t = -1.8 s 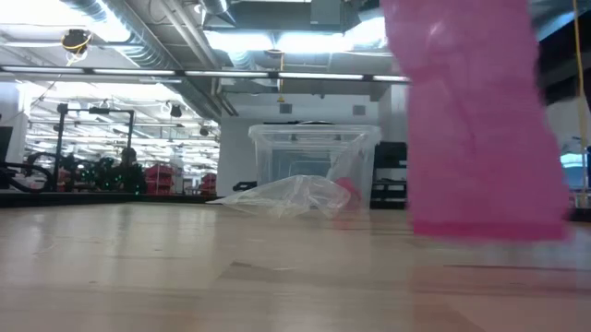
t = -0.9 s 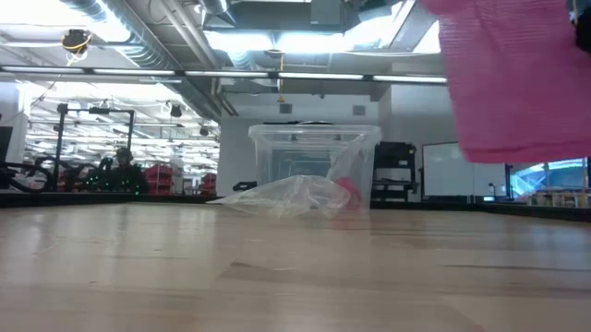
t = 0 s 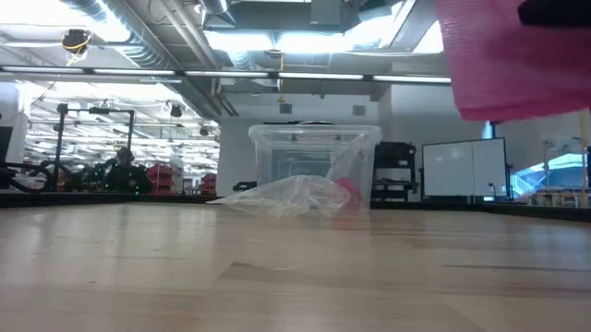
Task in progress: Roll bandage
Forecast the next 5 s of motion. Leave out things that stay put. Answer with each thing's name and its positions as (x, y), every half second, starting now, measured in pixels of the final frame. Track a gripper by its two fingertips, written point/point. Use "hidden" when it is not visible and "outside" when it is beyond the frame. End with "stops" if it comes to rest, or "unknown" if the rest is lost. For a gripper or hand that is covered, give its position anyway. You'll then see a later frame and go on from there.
pink bandage: (519, 41) (526, 17) hidden hidden hidden (432, 6) (425, 8) (414, 12) (403, 17) (410, 34) (427, 40)
robot's right gripper: outside/(486, 35) outside outside outside outside outside outside outside outside (367, 71)/(367, 71) (387, 65)/(383, 91)

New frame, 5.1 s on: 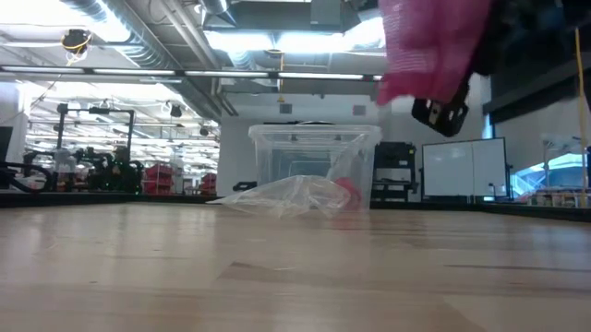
pink bandage: (430, 39) (396, 45) (382, 85) (401, 79) (426, 38) (456, 18) (450, 8) (451, 8) (465, 7) (497, 5) (517, 2)
robot's left gripper: outside (321, 43)/(321, 44) (321, 47)/(321, 48) outside outside outside outside outside outside outside outside
robot's right gripper: (398, 37)/(390, 78) outside/(363, 43) outside/(365, 8) outside outside outside outside outside outside outside outside

